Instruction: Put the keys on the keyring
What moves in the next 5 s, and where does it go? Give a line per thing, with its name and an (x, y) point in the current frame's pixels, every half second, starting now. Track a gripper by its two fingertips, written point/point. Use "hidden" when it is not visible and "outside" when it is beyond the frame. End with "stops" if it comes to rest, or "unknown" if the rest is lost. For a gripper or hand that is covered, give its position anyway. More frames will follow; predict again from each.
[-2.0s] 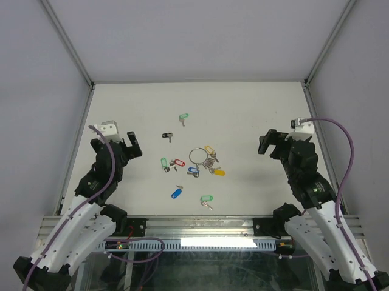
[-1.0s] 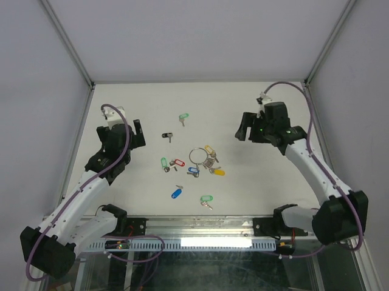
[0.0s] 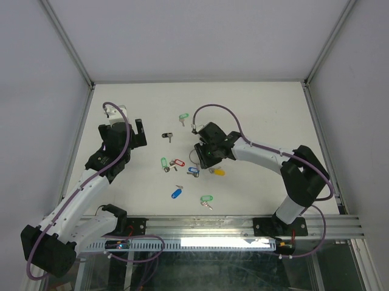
large metal keyring with keys: (202, 161) (202, 161) (202, 161) (202, 161) (201, 161) (206, 164) (209, 164) (209, 158) (211, 161) (211, 164) (213, 165)
robot's left gripper: (116, 137)/(139, 133) (116, 137)/(140, 133) (117, 138)/(140, 134) (117, 138)/(141, 134) (117, 138)/(141, 134) (134, 131)/(156, 130) (163, 135)/(183, 143) (191, 145)/(207, 164) (202, 143)/(214, 161) (213, 148)/(219, 164) (220, 155)/(222, 166)
robot's right gripper: (202, 167)/(207, 164) (202, 166)/(207, 164) (201, 168)/(206, 166) (201, 169)/(206, 167) (204, 167)/(204, 167) (212, 163)/(212, 163) (219, 158)/(219, 158) (218, 151)/(218, 151) (219, 157)/(219, 157) (220, 160)/(220, 160) (221, 161)/(221, 161)

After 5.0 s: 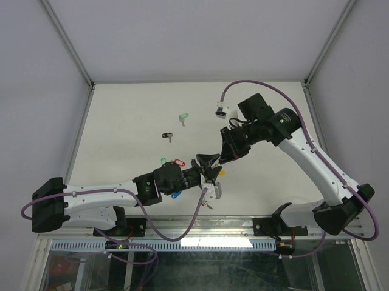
large metal keyring with keys: (213, 165) (215, 166) (217, 166) (216, 165) (214, 163) (208, 161) (203, 163) (200, 167) (201, 174) stops
robot's left gripper: (221, 156)/(222, 166) (220, 159)/(221, 164) (220, 159)/(220, 161) (216, 156)/(217, 157) (214, 153)/(214, 155) (206, 148)/(207, 149) (200, 145)/(201, 146) (201, 154)/(201, 156) (203, 162)/(203, 164) stops
robot's right gripper: (221, 162)/(221, 162) (222, 163)/(222, 163) (222, 159)/(226, 156) (236, 150)/(244, 148) (233, 147)/(240, 145) (226, 155)/(232, 151) (219, 158)/(224, 149) (216, 177)/(217, 161) (209, 184)/(207, 170) (207, 184)/(206, 174) (206, 183)/(205, 175)

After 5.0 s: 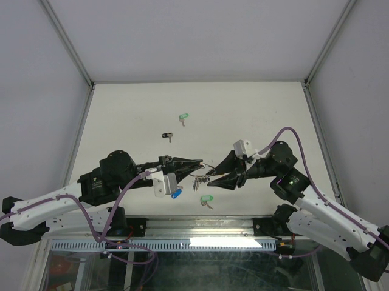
large metal keyring with keys: (201, 176) (201, 175) (201, 175) (198, 182) (194, 197) stops
key with green tag: (206, 201) (206, 201) (206, 201) (206, 201) (208, 203) (213, 208) stops
robot's left gripper: (204, 163)/(204, 165) (204, 163)/(204, 165) (203, 163)/(203, 165) (202, 161)/(203, 165) (199, 158)/(200, 165) (184, 141)/(196, 154) (164, 131)/(179, 137) (167, 136)/(183, 142) (164, 134)/(180, 141) (156, 134)/(173, 143) (147, 134)/(165, 142)
robot's right gripper: (206, 183)/(205, 175) (206, 179)/(206, 177) (211, 178)/(211, 176) (213, 172)/(213, 170) (216, 168)/(216, 168) (217, 165)/(222, 161) (213, 183)/(218, 180) (207, 190)/(213, 187) (206, 189)/(209, 182) (213, 195)/(213, 187) (212, 195)/(211, 188)

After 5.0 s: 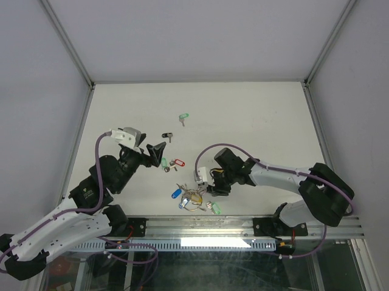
large metal keyring with keys: (193, 198) (193, 198) (193, 198) (193, 198) (192, 198) (195, 196) (200, 191) (205, 187) (207, 182) (208, 177) hidden
robot's left gripper: (147, 134)/(165, 142) (147, 135)/(166, 142) (148, 135)/(166, 143) (147, 135)/(166, 142) (144, 135)/(162, 143) (144, 135)/(164, 144) (160, 139)/(179, 152) (173, 148)/(188, 162) (188, 152)/(200, 172) (206, 162)/(214, 182) (214, 161)/(218, 173)
robot's right gripper: (212, 195)/(211, 188) (209, 194)/(208, 189) (206, 196)/(205, 192) (203, 196)/(202, 192) (206, 194)/(206, 194) (209, 194)/(209, 194) (206, 188)/(206, 188) (212, 179)/(212, 179) (216, 169)/(216, 169) (218, 168)/(218, 168) (218, 173)/(218, 173)

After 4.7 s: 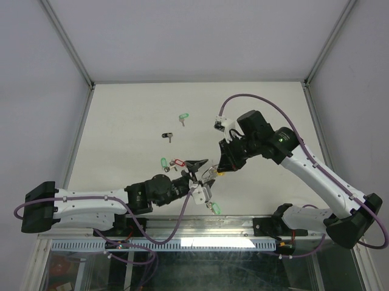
robot's left gripper: (209, 161)/(215, 179) (215, 162)/(217, 173) (217, 170)/(218, 172) (216, 170)/(217, 171) (215, 164)/(216, 165) (216, 160)/(217, 162) (216, 160)/(217, 161) (217, 158)/(219, 161) (219, 159)/(219, 160) (217, 161)/(218, 162) (213, 160)/(213, 161)
robot's right gripper: (218, 170)/(218, 170) (218, 175)/(218, 175) (219, 176)/(219, 176) (218, 172)/(220, 170) (219, 156)/(229, 149) (216, 156)/(221, 154) (216, 158)/(217, 157) (216, 158)/(216, 158) (216, 157)/(221, 154) (218, 153)/(221, 150) (219, 152)/(223, 150)

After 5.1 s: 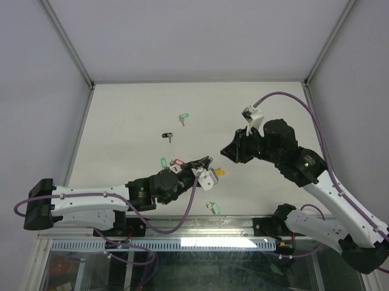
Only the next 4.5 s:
large metal keyring with keys: (207, 169) (192, 163) (184, 151) (177, 149) (171, 144) (169, 144) (167, 144) stops
robot's left gripper: (210, 158)/(210, 159) (199, 153)/(200, 154) (193, 146)/(194, 147) (186, 142)/(186, 143) (174, 136)/(175, 137) (171, 136)/(171, 137) (168, 136)/(169, 137) stops
robot's right gripper: (222, 151)/(225, 149) (225, 150)/(229, 148) (223, 154)/(226, 152) (218, 157)/(223, 155) (206, 183)/(212, 180) (209, 184)/(216, 181) (194, 178)/(203, 174) (193, 177)/(202, 173) (180, 186)/(188, 186) (176, 186)/(182, 187)

